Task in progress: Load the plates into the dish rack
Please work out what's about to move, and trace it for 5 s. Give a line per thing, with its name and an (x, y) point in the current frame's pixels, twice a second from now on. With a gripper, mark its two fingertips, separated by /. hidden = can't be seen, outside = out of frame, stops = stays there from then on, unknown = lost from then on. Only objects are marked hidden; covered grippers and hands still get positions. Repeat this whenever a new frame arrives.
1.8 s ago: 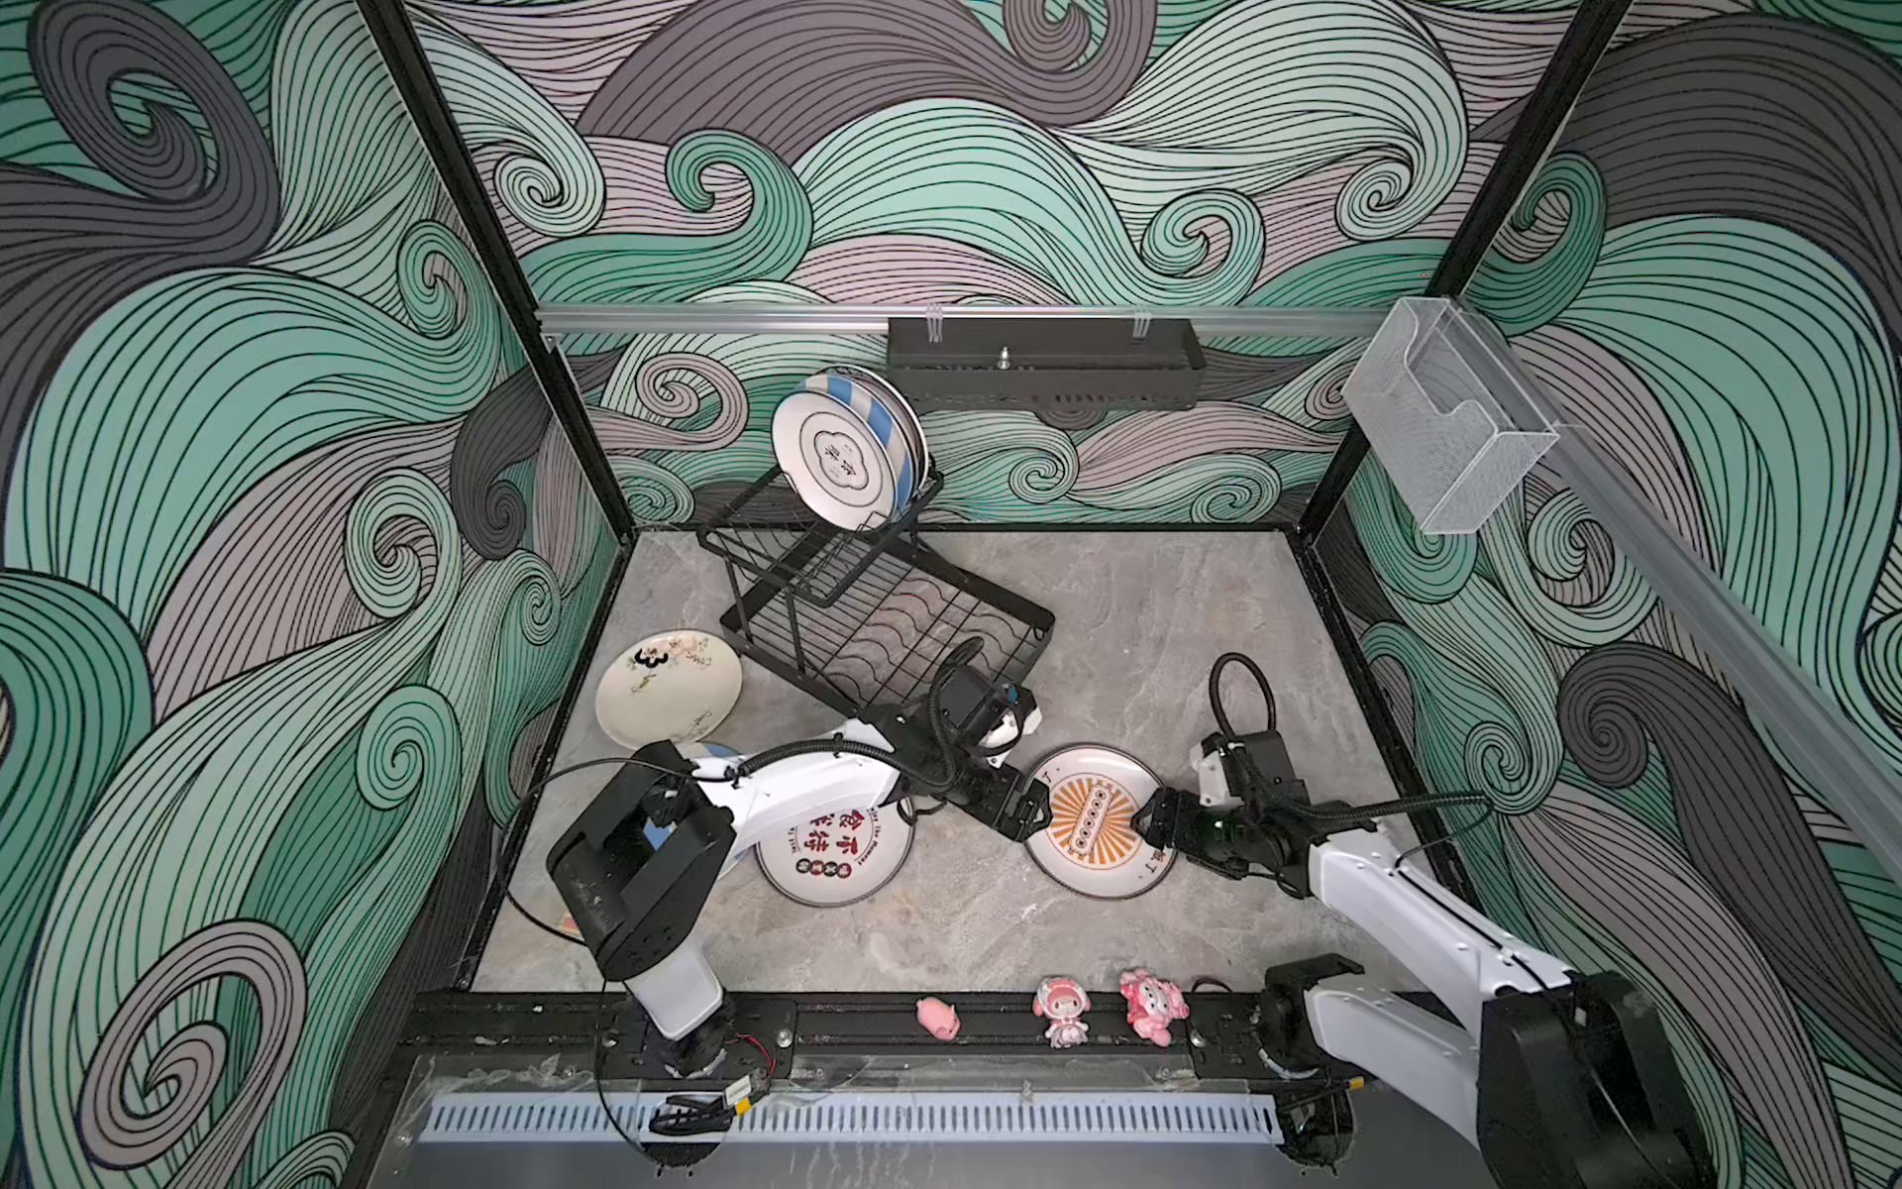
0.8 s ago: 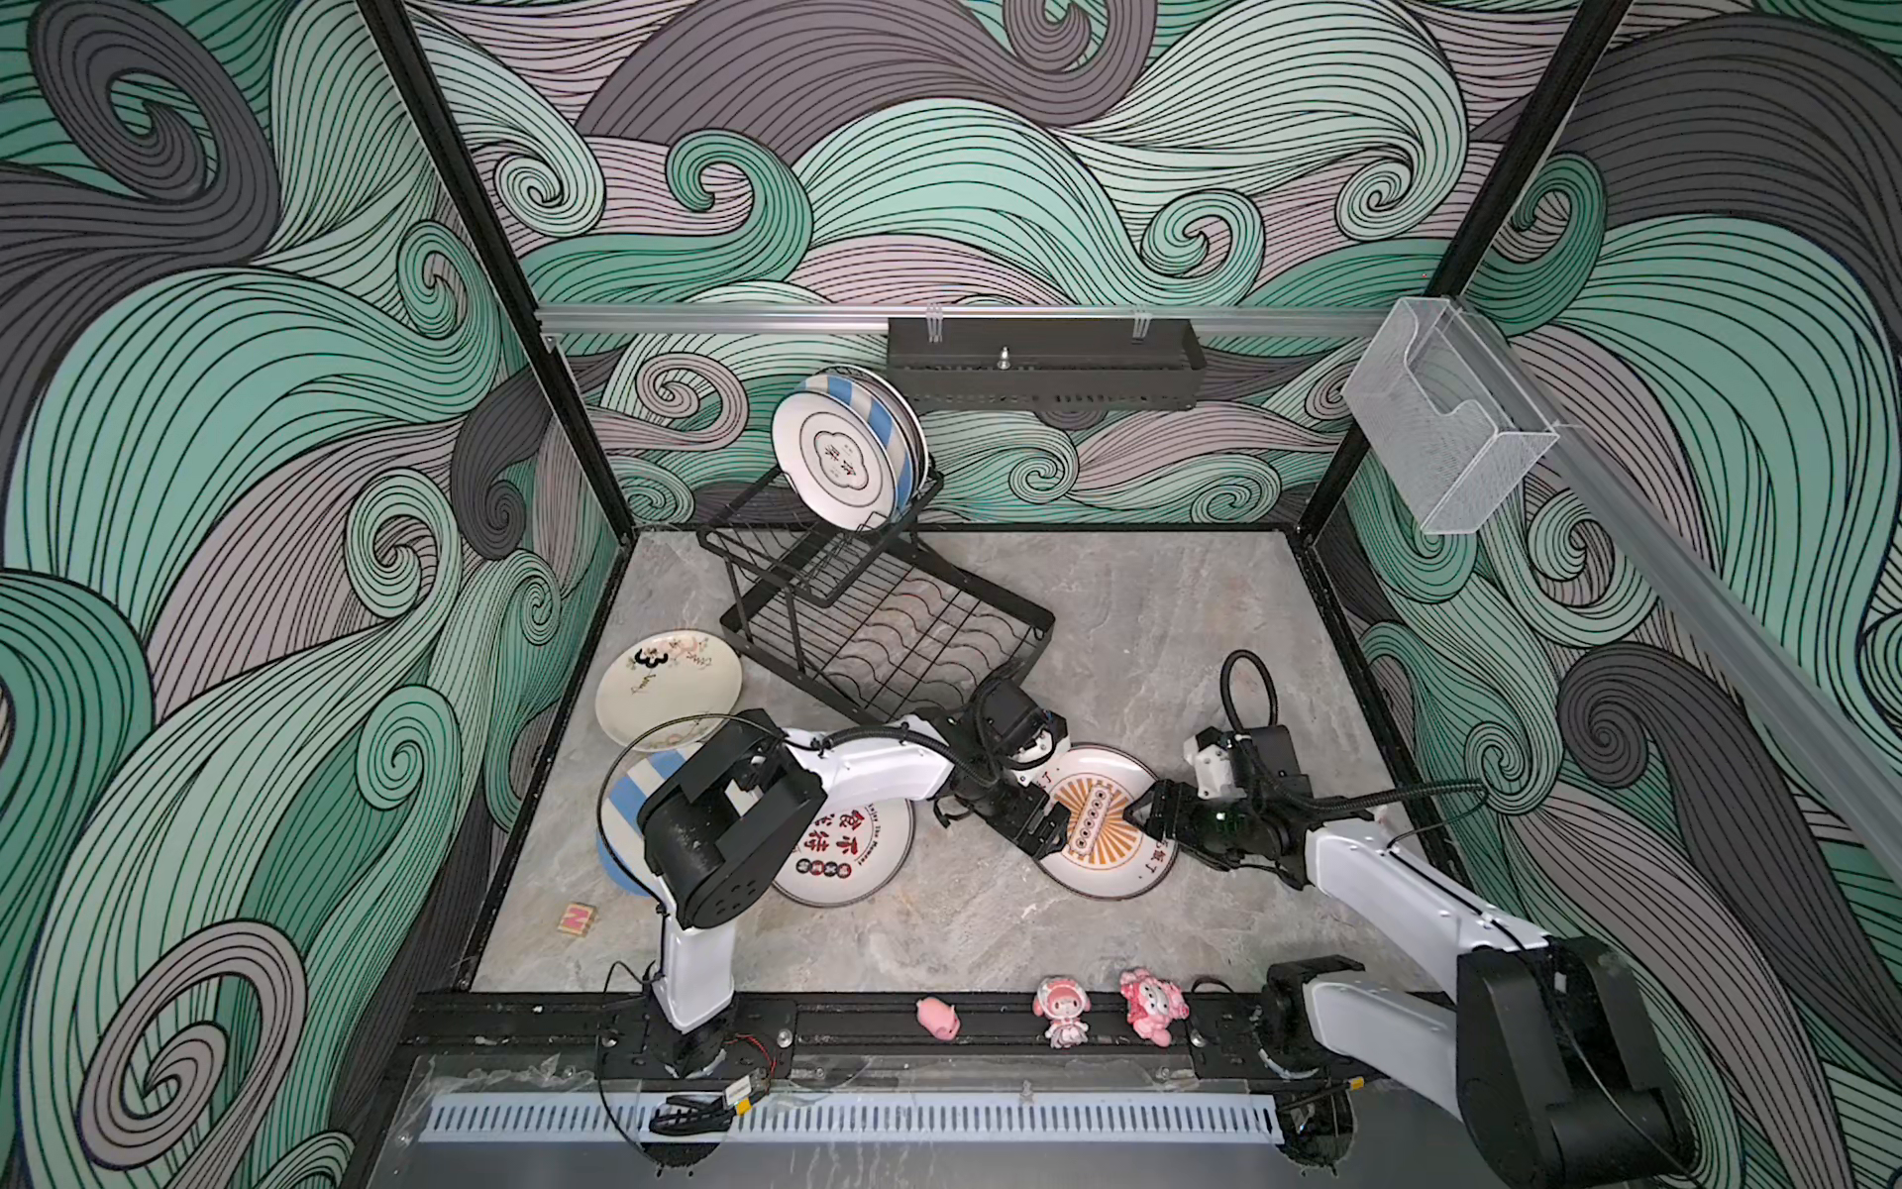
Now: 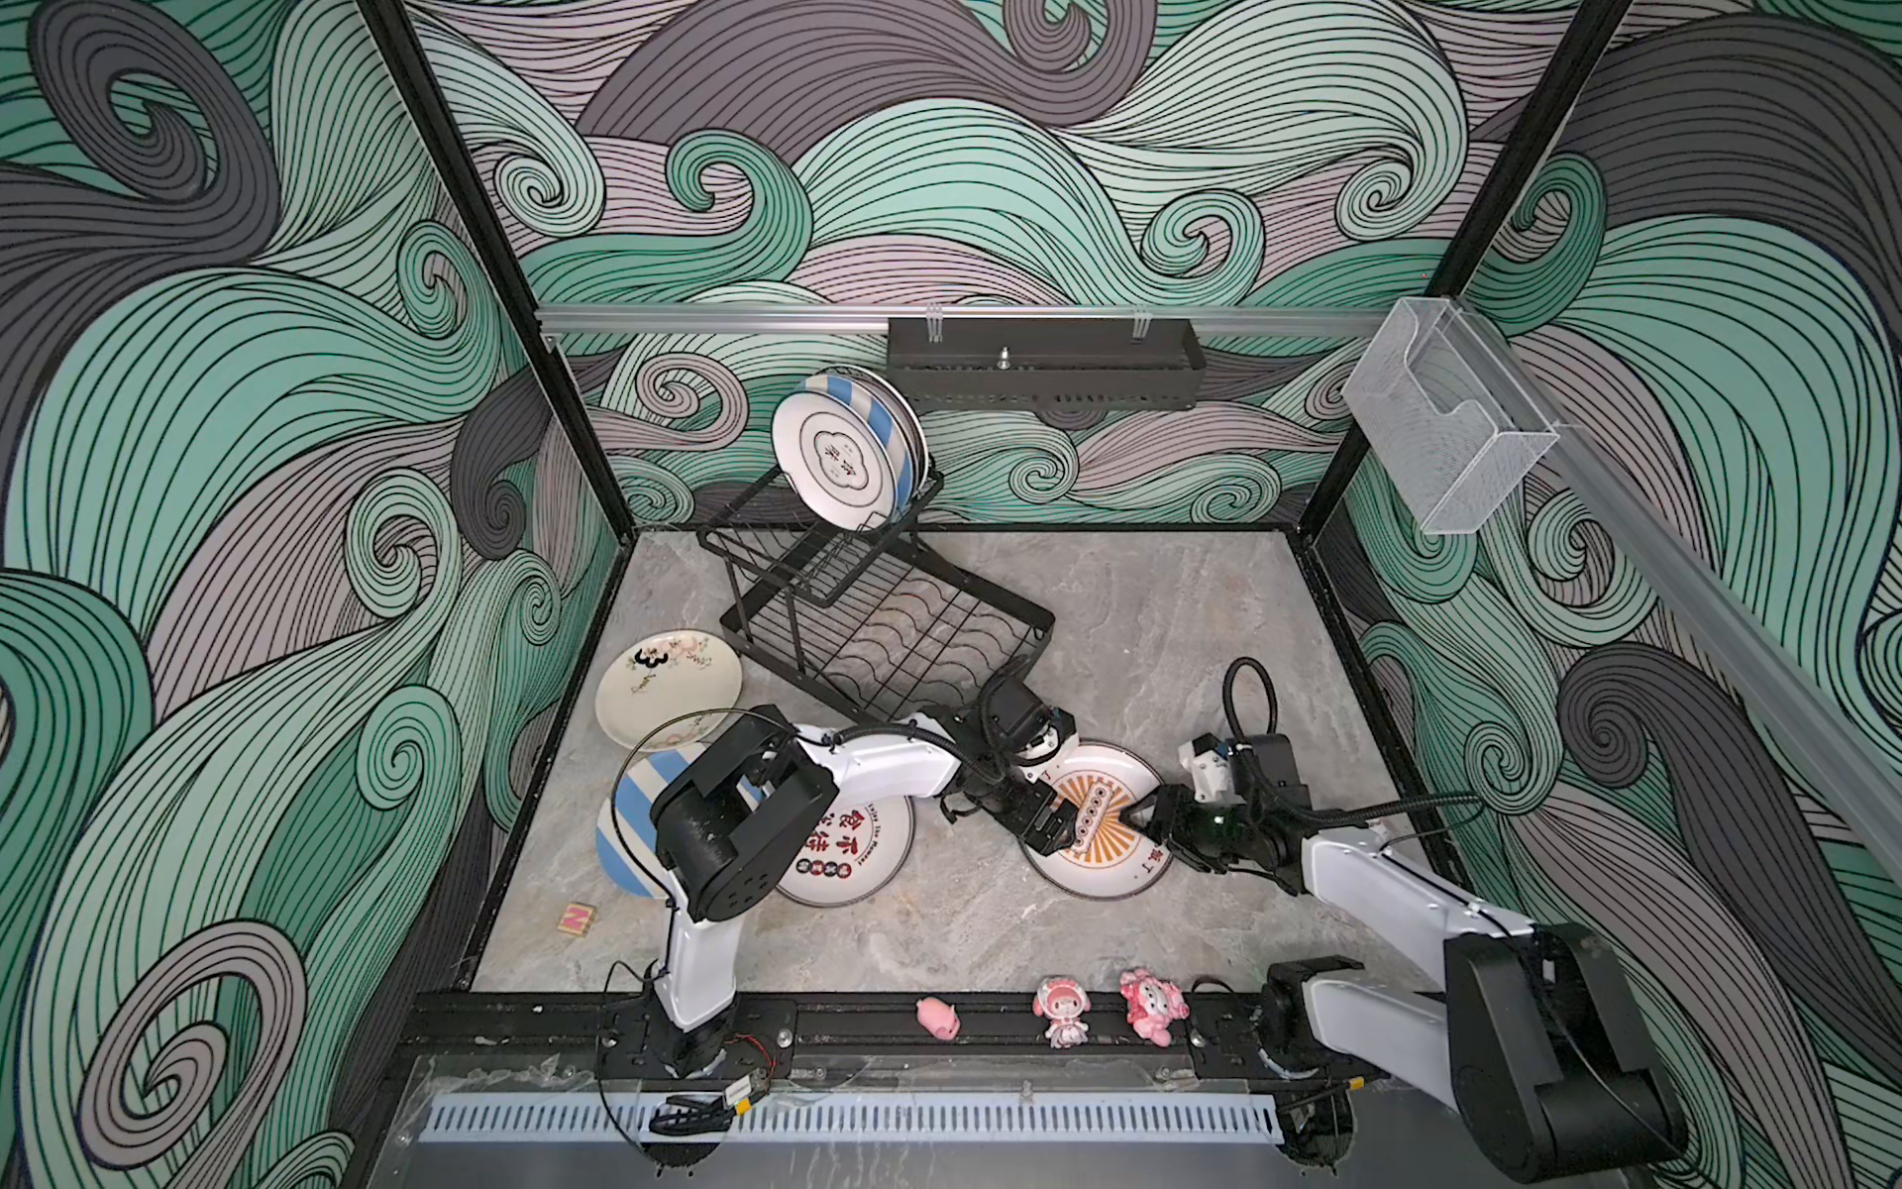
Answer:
white plate with orange sunburst: (1100, 817) (1100, 817) (1100, 801) (1105, 737) (1033, 612) (906, 464) (856, 452) (841, 422) (831, 440) (821, 448) (802, 443)
robot's left gripper: (1018, 804)/(1072, 844) (1020, 804)/(1075, 844) (1018, 806)/(1075, 841) (996, 757)/(1056, 781) (820, 723)/(887, 722) (750, 745)/(819, 731) stops
robot's right gripper: (1120, 819)/(1146, 836) (1130, 820)/(1141, 829) (1136, 799)/(1141, 802) (1150, 753)/(1155, 756) (1087, 601)/(1092, 601) (953, 443)/(959, 440) (894, 432)/(900, 428) (880, 407)/(886, 404) (866, 430)/(873, 427) (857, 433)/(863, 429) (840, 428)/(846, 424)

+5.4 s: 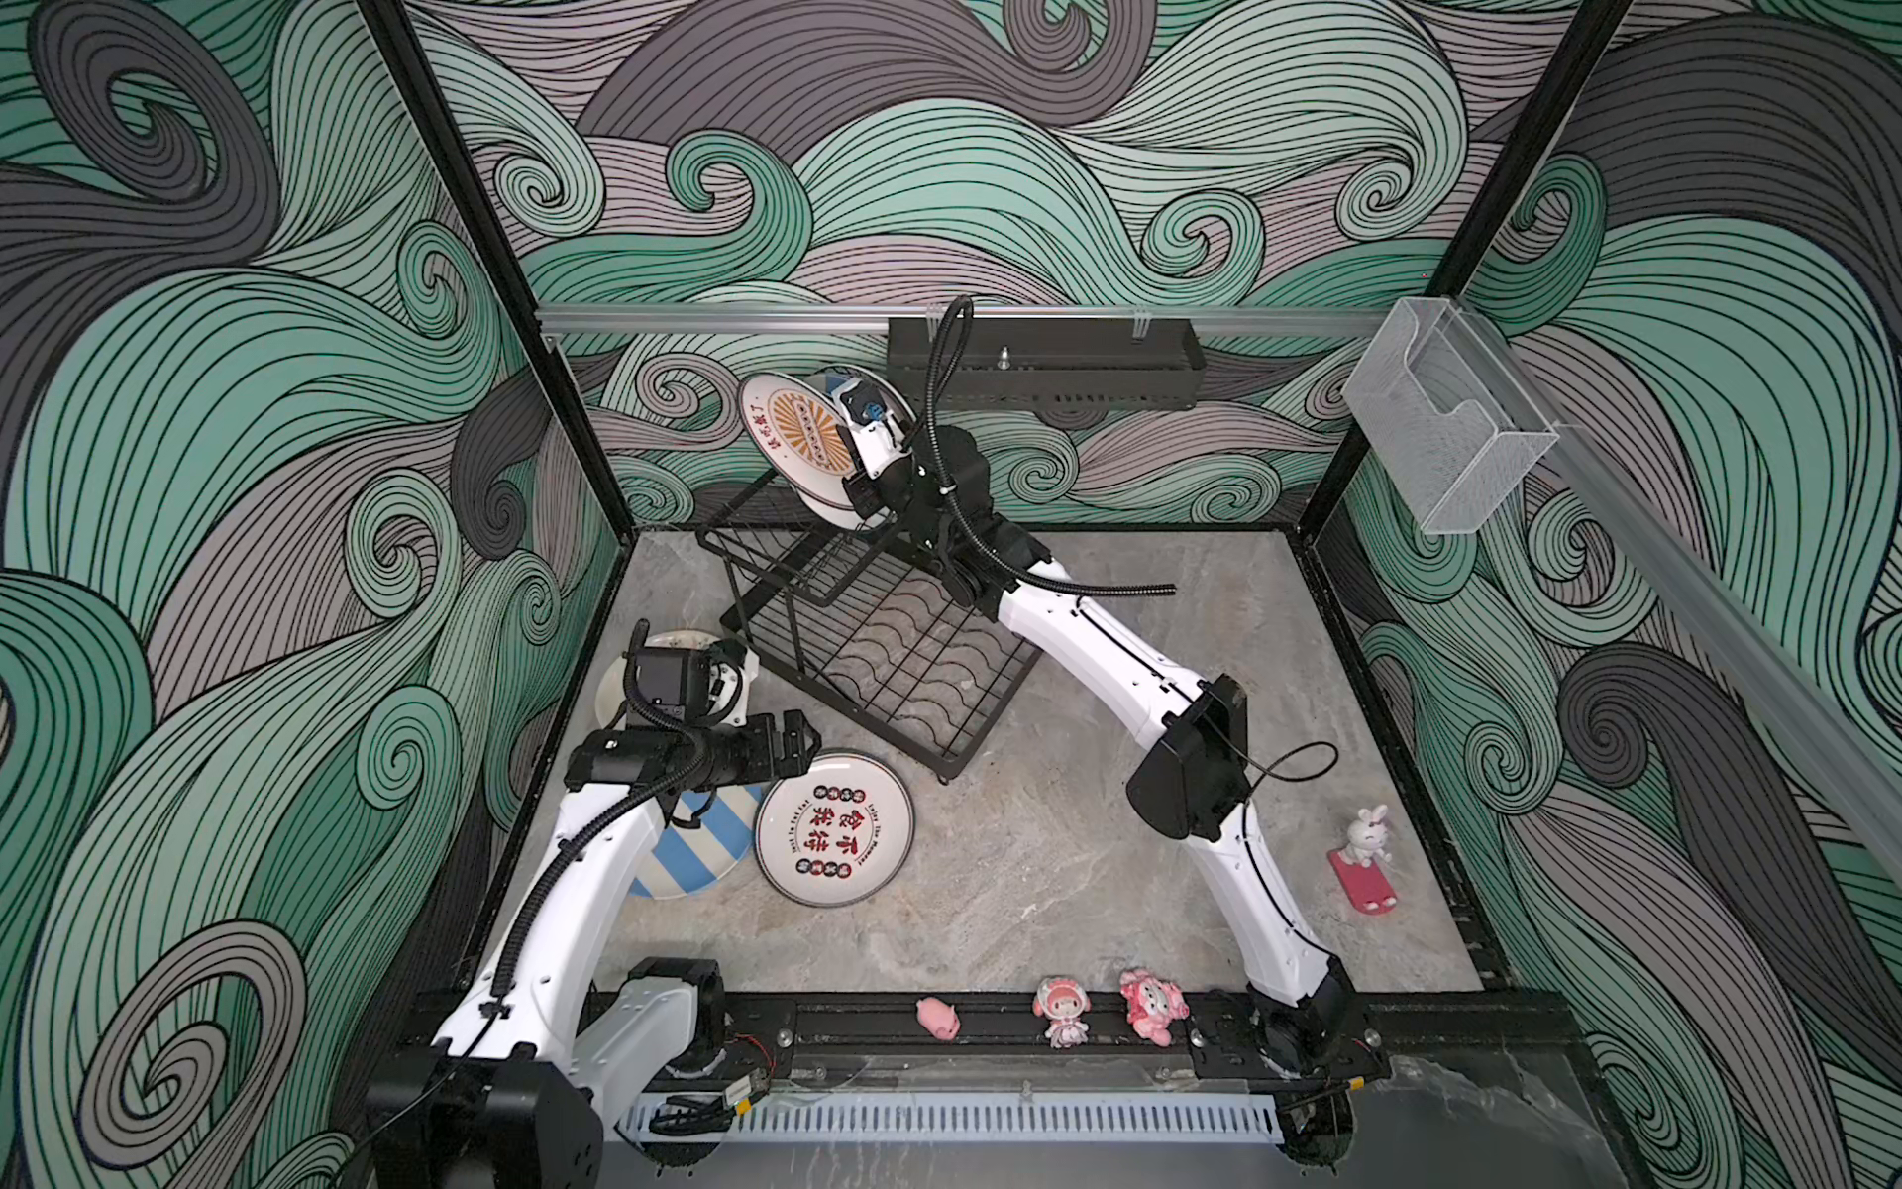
robot's left gripper: (749, 752)/(819, 741) (750, 753)/(820, 742) (750, 753)/(820, 742) (751, 754)/(820, 743) (751, 754)/(820, 743) (750, 768)/(819, 747) (744, 788)/(811, 754) (744, 808)/(808, 771) (748, 829)/(810, 788) (751, 823)/(813, 784) (773, 831)/(836, 798)
robot's right gripper: (842, 426)/(848, 422) (848, 431)/(854, 427) (848, 432)/(853, 428) (844, 442)/(850, 438) (844, 456)/(849, 452) (826, 464)/(858, 441) (874, 456)/(928, 420) (961, 692)/(1008, 666) (990, 802)/(1032, 799) (952, 813)/(992, 809) (935, 823)/(975, 816)

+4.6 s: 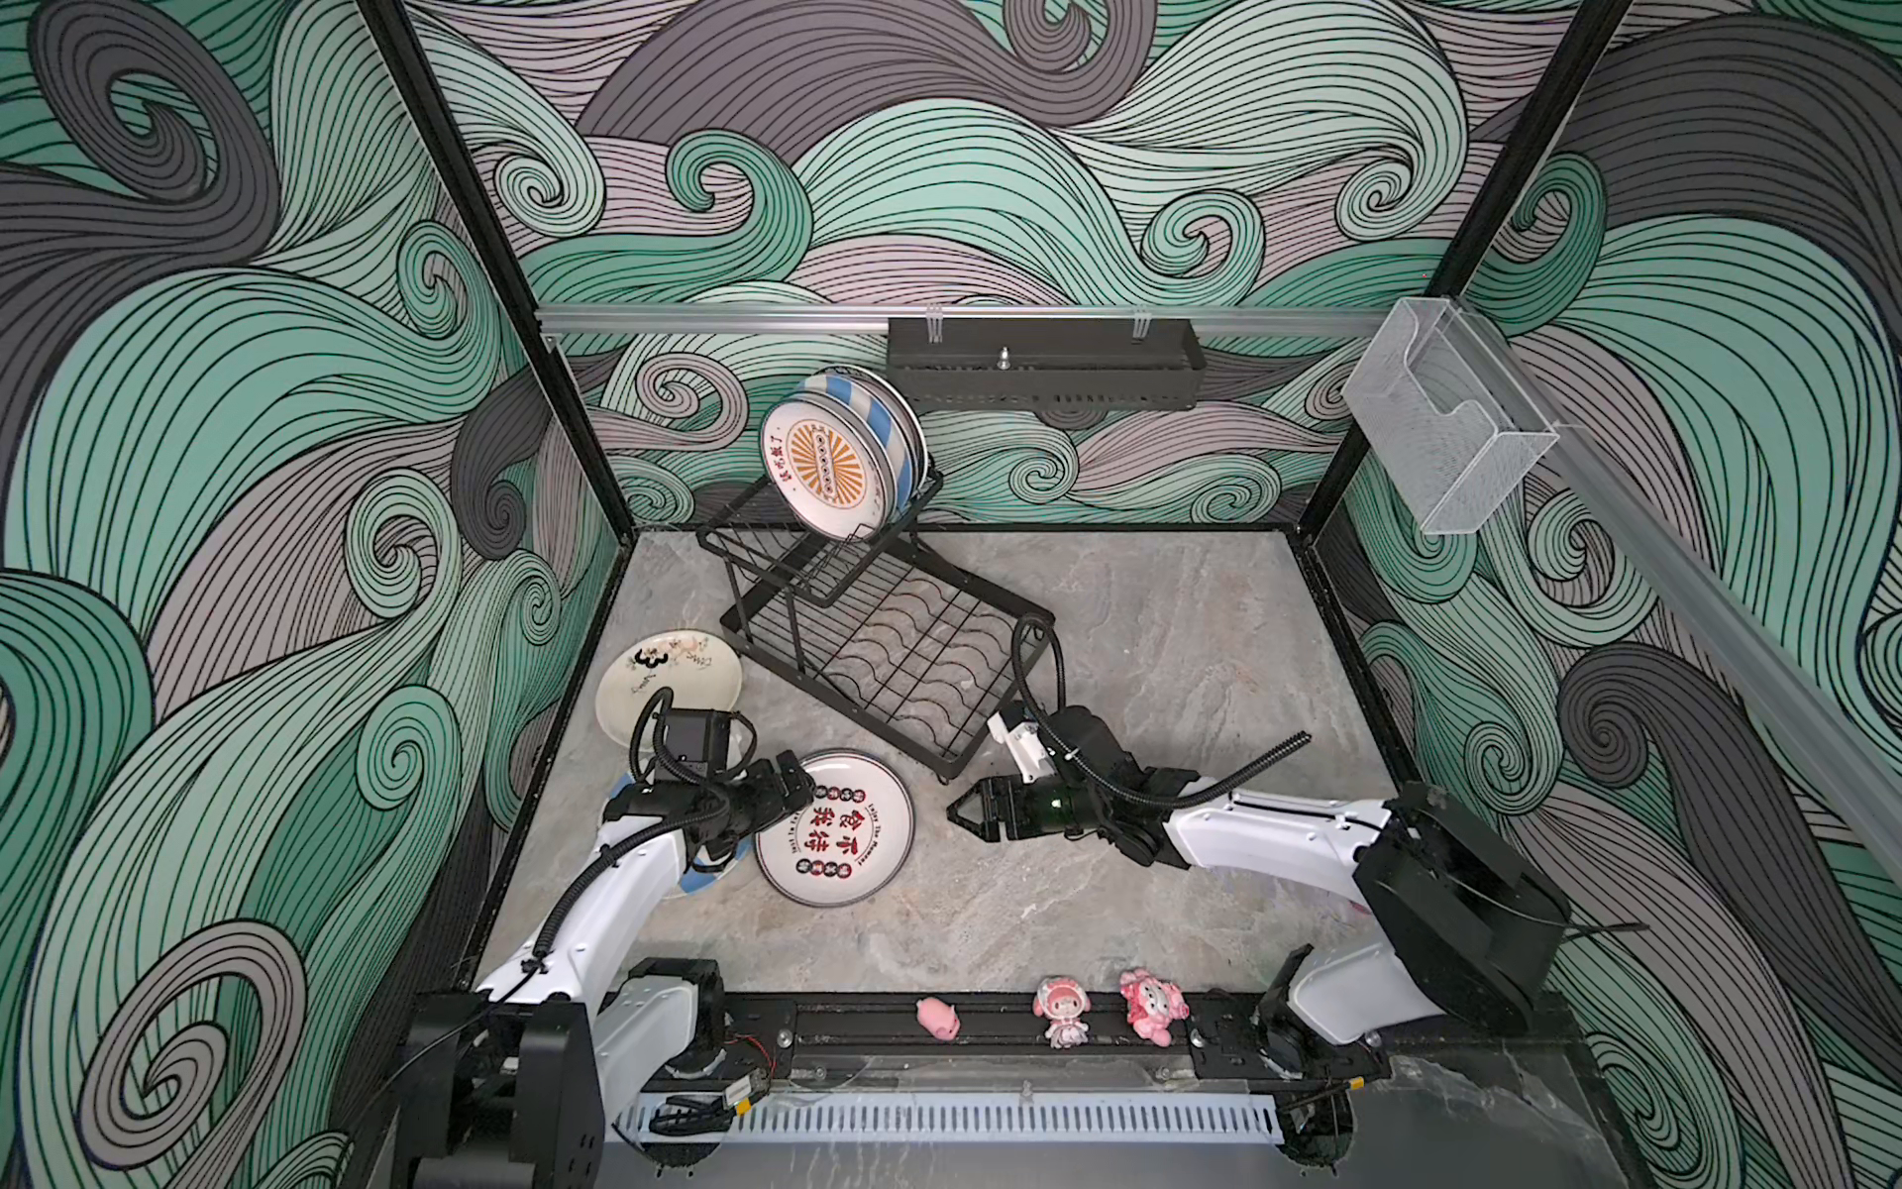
white plate with red characters: (832, 826) (856, 826) (874, 832) (881, 837) (887, 840) (892, 840) (910, 821) (961, 756) (948, 634) (916, 502) (856, 461)
robot's left gripper: (751, 822)/(813, 784) (780, 833)/(844, 802) (802, 843)/(867, 819) (808, 851)/(875, 832) (817, 861)/(885, 848) (819, 864)/(888, 853) (807, 839)/(878, 826) (748, 797)/(819, 770) (739, 805)/(809, 775) (767, 814)/(833, 784) (777, 802)/(841, 774)
robot's right gripper: (948, 816)/(988, 811) (935, 825)/(976, 818) (933, 832)/(973, 827) (924, 822)/(952, 820) (930, 819)/(946, 818) (938, 822)/(944, 822) (957, 803)/(960, 803) (1009, 735)/(1013, 734) (999, 619)/(1003, 618) (978, 479)/(983, 477) (884, 443)/(889, 440)

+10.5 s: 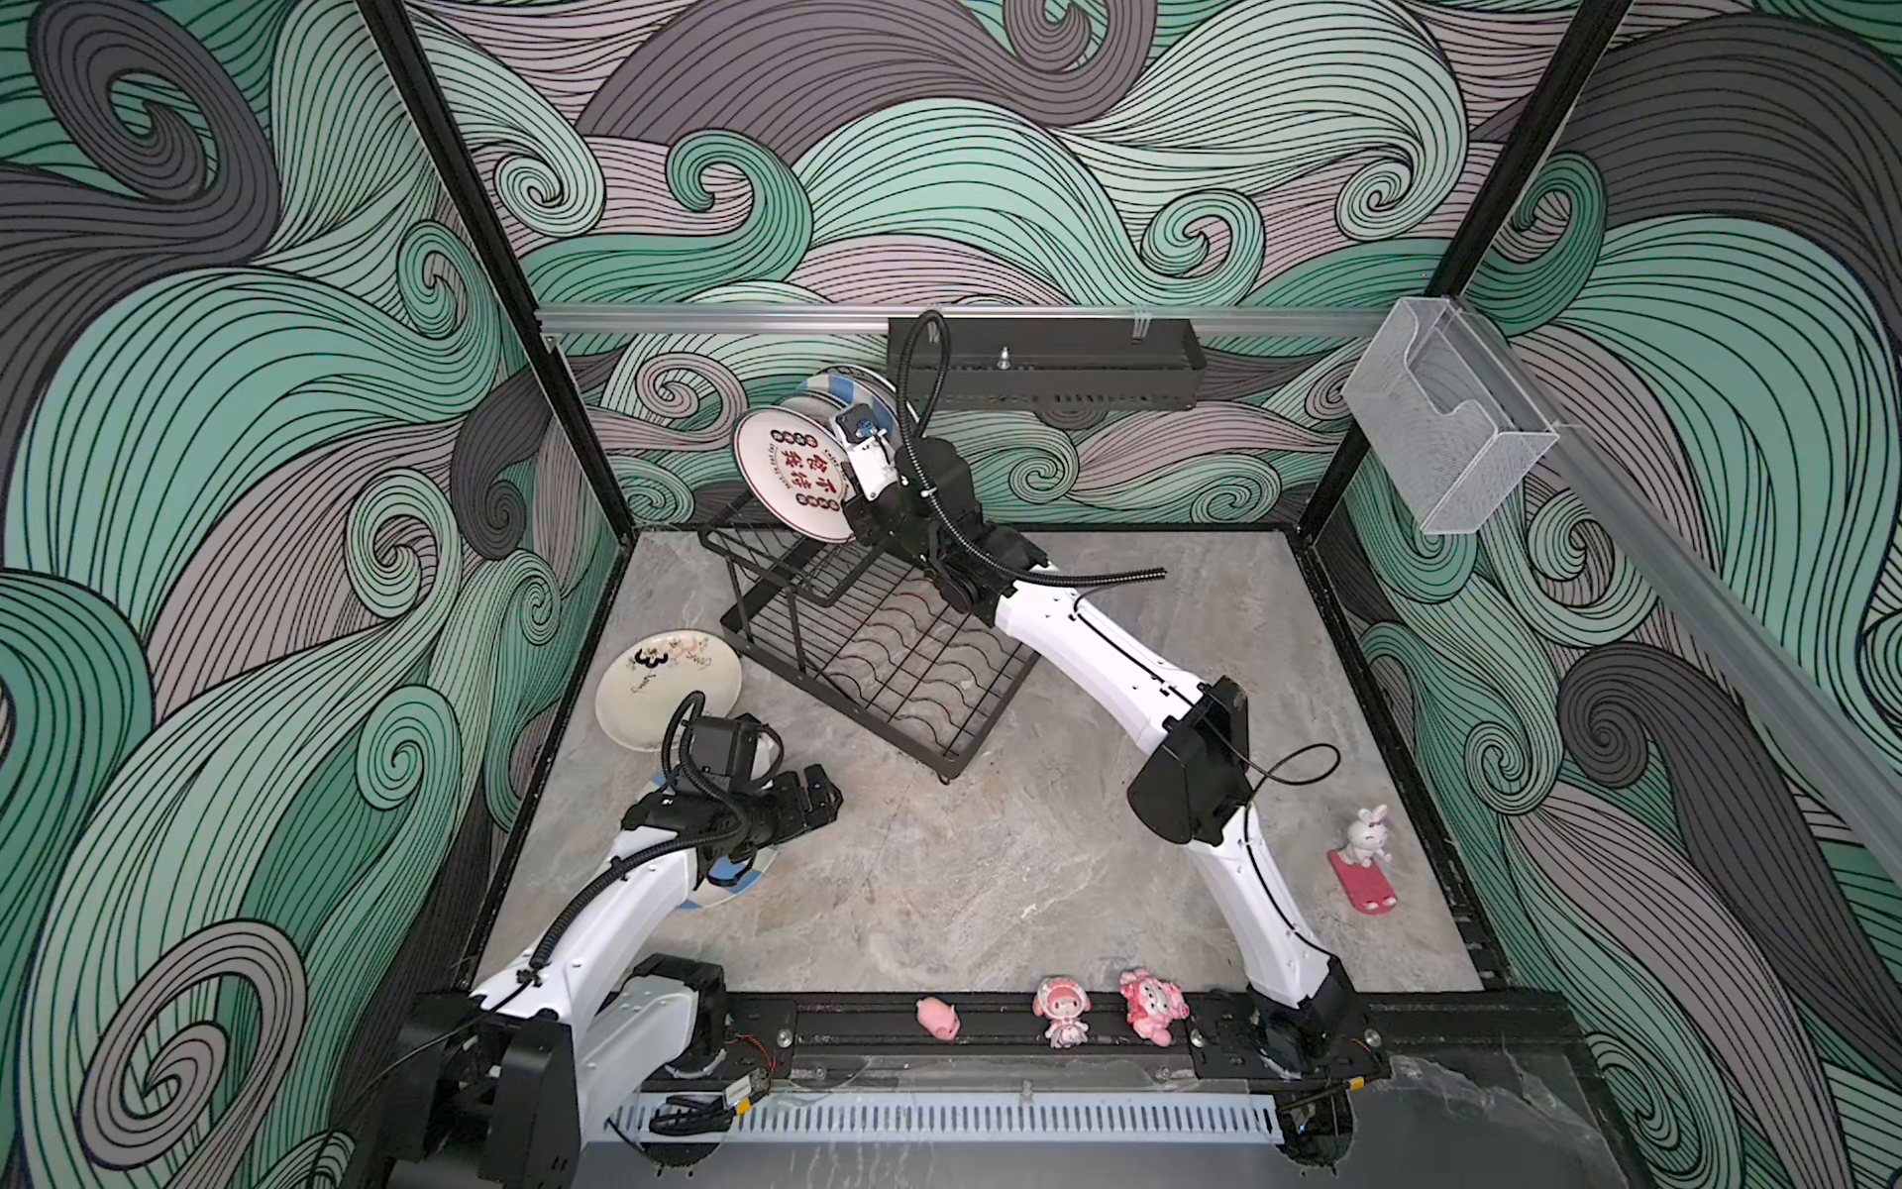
white plate with red characters: (797, 476) (795, 479) (794, 479) (817, 437) (808, 449) (801, 461) (797, 471) (800, 476) stops
blue and white striped plate: (698, 832) (698, 832) (698, 832) (698, 832) (698, 832) (698, 832) (698, 832) (698, 832) (698, 832) (706, 833) (741, 835)
robot's right gripper: (849, 463)/(853, 460) (847, 467)/(852, 464) (846, 464)/(850, 461) (865, 430)/(871, 427) (858, 442)/(863, 439) (849, 453)/(854, 450) (844, 461)/(848, 458) (837, 471)/(852, 459) (834, 494)/(874, 462) (960, 577)/(1016, 545) (1007, 741)/(1054, 726)

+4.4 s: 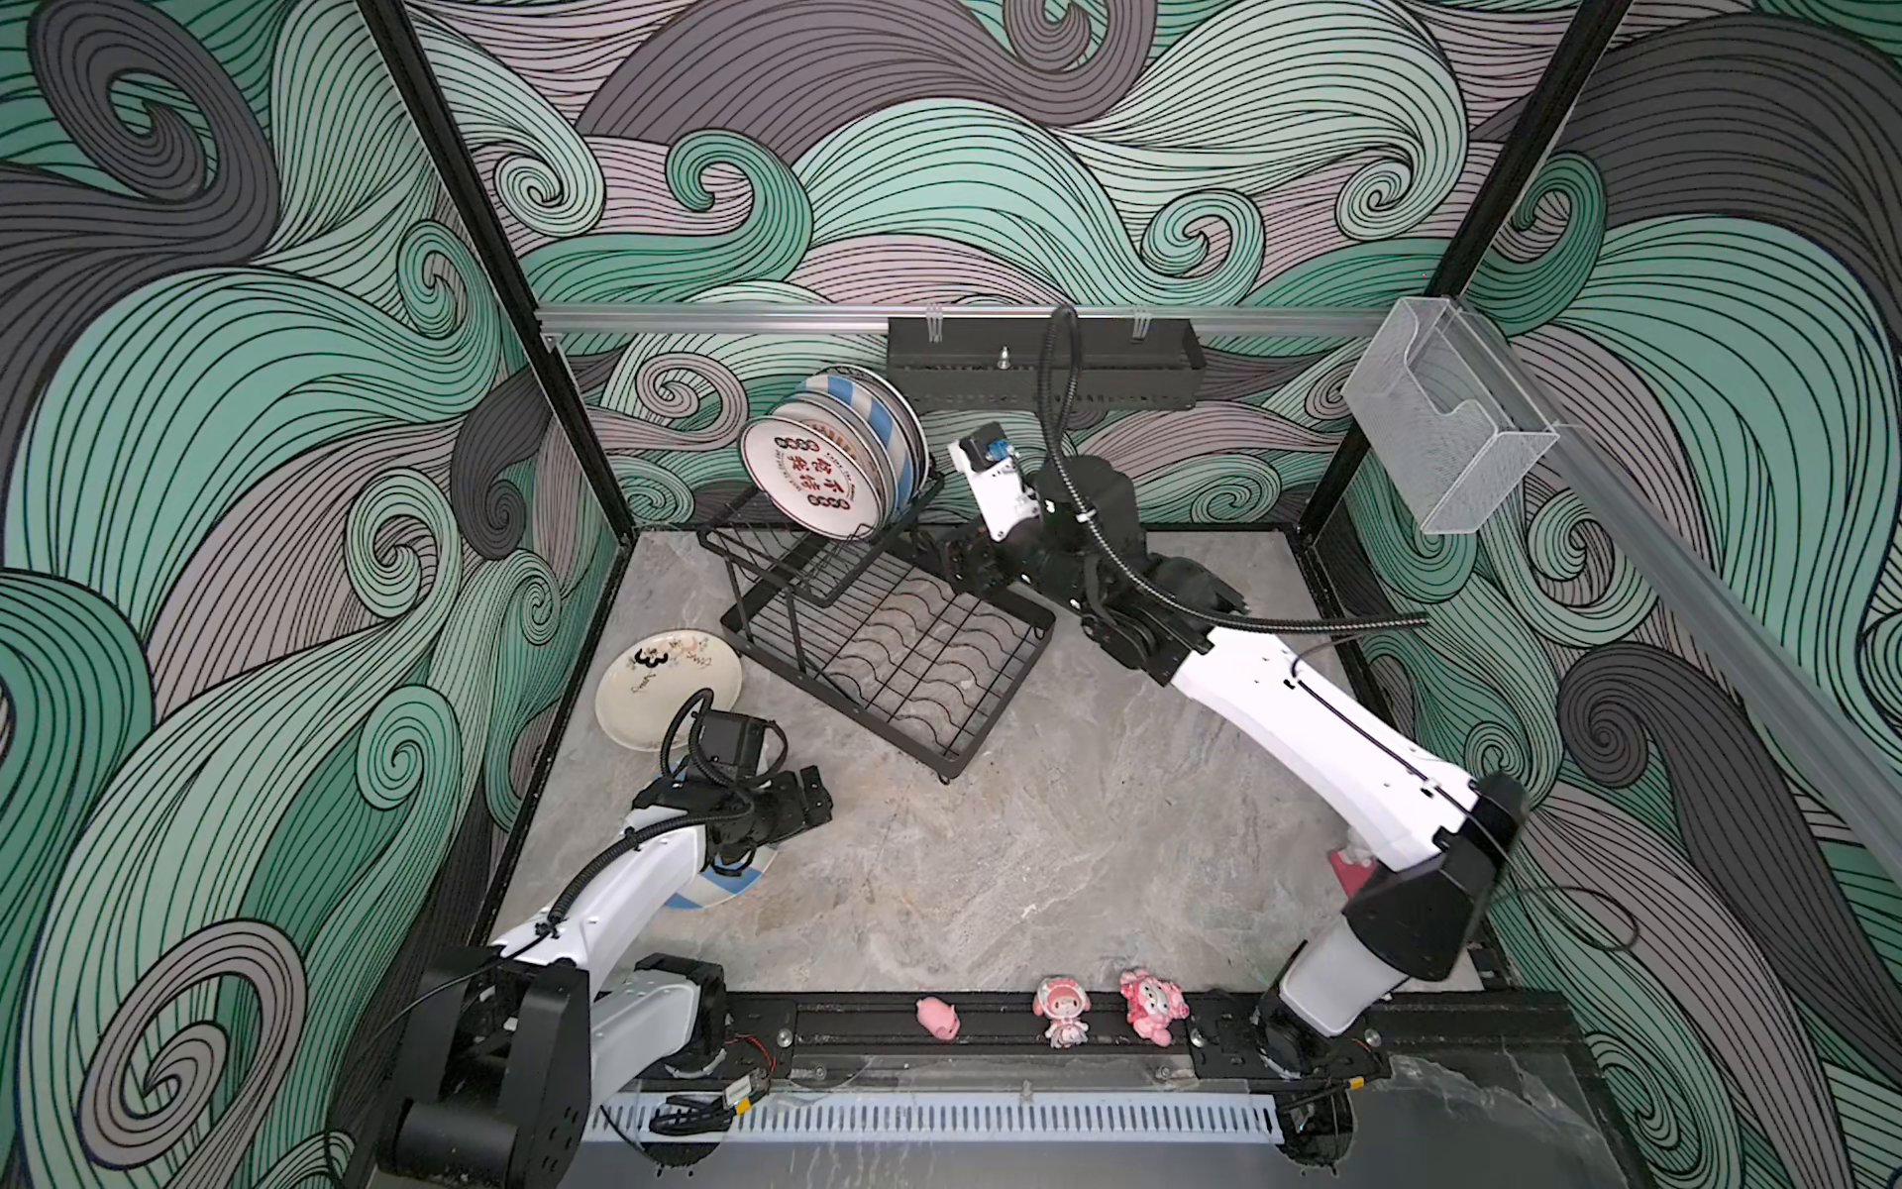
blue and white striped plate: (698, 832) (734, 835) (770, 837) (791, 834) (794, 832) stops
robot's left gripper: (764, 831)/(830, 802) (786, 825)/(850, 799) (839, 819)/(902, 806) (878, 816)/(939, 811) (735, 806)/(806, 776) (701, 847)/(769, 803) (721, 845)/(784, 800) (736, 836)/(796, 791) (686, 848)/(749, 796) (713, 836)/(771, 784) (725, 829)/(782, 779)
robot's right gripper: (926, 534)/(984, 496) (1008, 734)/(1056, 717) (1001, 761)/(1045, 751) (994, 784)/(1037, 776) (935, 824)/(977, 801) (874, 851)/(914, 822) (861, 857)/(903, 829) (849, 849)/(893, 826) (842, 841)/(886, 819) (841, 827)/(885, 808) (846, 816)/(882, 806)

